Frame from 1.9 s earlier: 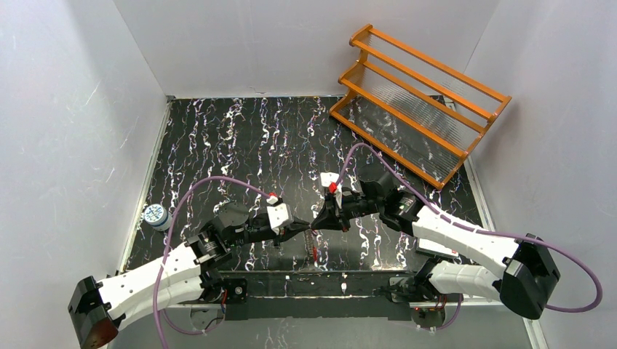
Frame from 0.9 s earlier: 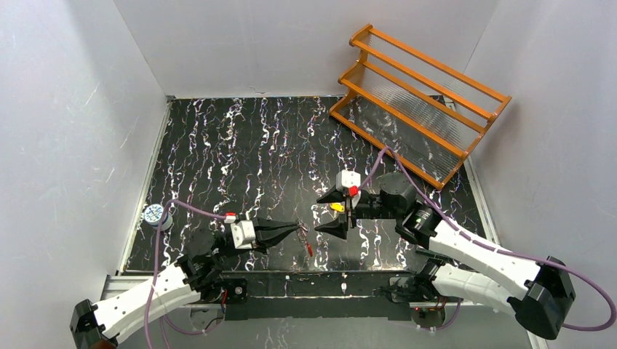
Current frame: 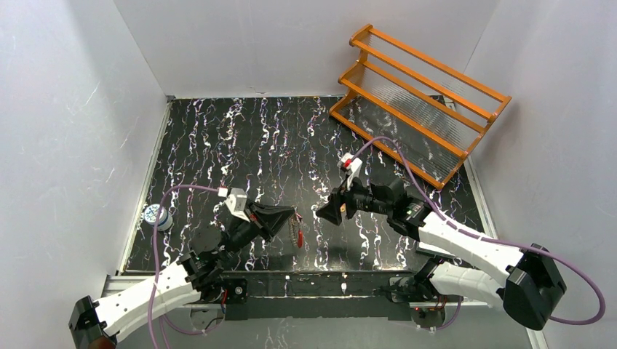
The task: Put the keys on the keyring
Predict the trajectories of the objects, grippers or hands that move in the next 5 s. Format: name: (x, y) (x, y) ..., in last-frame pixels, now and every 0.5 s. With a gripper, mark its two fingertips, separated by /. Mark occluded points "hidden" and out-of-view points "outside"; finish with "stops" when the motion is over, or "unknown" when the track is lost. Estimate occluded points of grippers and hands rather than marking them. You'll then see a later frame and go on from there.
key with yellow tag: (336, 207) (336, 207) (336, 207) (336, 209) (336, 212) (336, 214) (336, 215) (336, 215) hidden (324, 194) (321, 201)
robot's right gripper: (316, 211)/(328, 198) (336, 207)/(350, 205) (327, 196)/(340, 195) (328, 202)/(340, 201) (331, 203)/(333, 203) (327, 202)/(337, 200) (329, 210)/(338, 205) (331, 210)/(337, 206) (334, 205)/(334, 205) (323, 187)/(323, 187) (317, 193)/(317, 193)

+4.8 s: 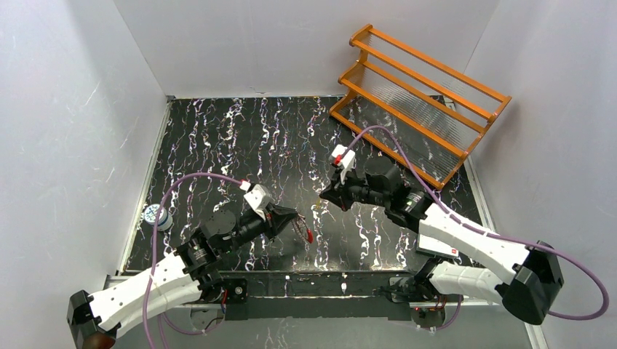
key with yellow tag: (321, 201) hidden hidden hidden hidden (308, 209) (306, 211) (306, 210) stops
robot's right gripper: (320, 193)/(320, 193) (315, 197)/(315, 197) (308, 214)/(308, 214) (306, 209)/(306, 209) (307, 201)/(307, 201) (307, 202)/(307, 202) (305, 205)/(305, 205) (305, 202)/(305, 202) (305, 202)/(305, 202) (305, 204)/(305, 204) (309, 198)/(309, 198)

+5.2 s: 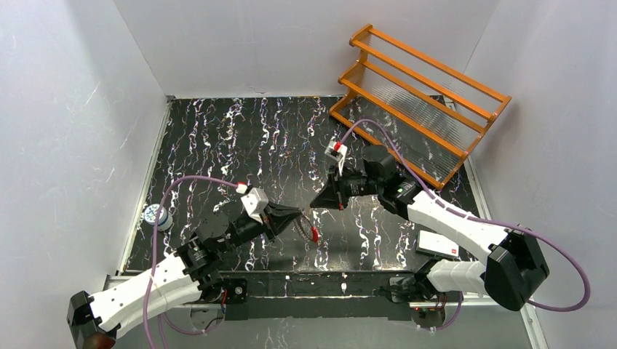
keyring with red tag: (308, 228) (317, 244) (312, 244) stops
key with yellow tag: (309, 208) (320, 224) (317, 227) (316, 226) (314, 224) (313, 224) stops
robot's left gripper: (301, 211)/(301, 211) (301, 229)/(301, 229) (302, 227)/(302, 227) (304, 228)/(304, 228) stops
robot's right gripper: (310, 203)/(310, 203) (319, 215)/(319, 215) (316, 221)/(316, 221) (312, 214)/(312, 214) (311, 215)/(311, 215) (311, 217)/(311, 217) (310, 218)/(310, 218) (309, 217)/(309, 217) (309, 218)/(309, 218) stops

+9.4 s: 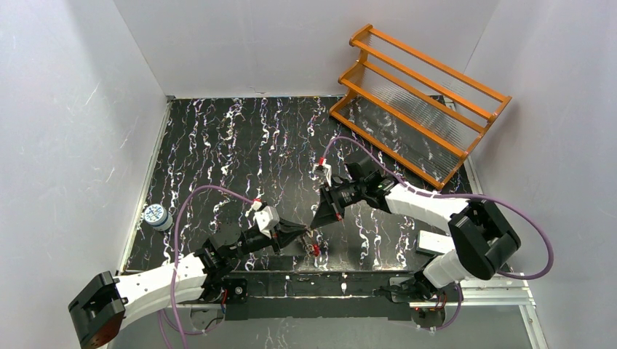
keyring with red tag: (310, 243) (310, 243) (310, 243) (310, 243) (310, 242) (309, 242) (308, 238) (305, 232) stops
key with yellow tag: (310, 232) (311, 231) (312, 230) (312, 229) (311, 229) (310, 228) (311, 224) (311, 220) (311, 217) (308, 214) (300, 216)
robot's left gripper: (308, 229)/(308, 229) (308, 229)/(308, 229) (307, 228)/(307, 228) (307, 229)/(307, 229) (307, 229)/(307, 229) (307, 229)/(307, 229) (307, 228)/(307, 228) (305, 222)/(305, 222) (298, 213)/(298, 213) stops
robot's right gripper: (310, 226)/(310, 226) (313, 224)/(313, 224) (312, 222)/(312, 222) (310, 223)/(310, 223) (310, 223)/(310, 223) (310, 222)/(310, 222) (310, 219)/(310, 219) (313, 212)/(313, 212) (310, 211)/(310, 211) (307, 208)/(307, 208) (300, 209)/(300, 209)

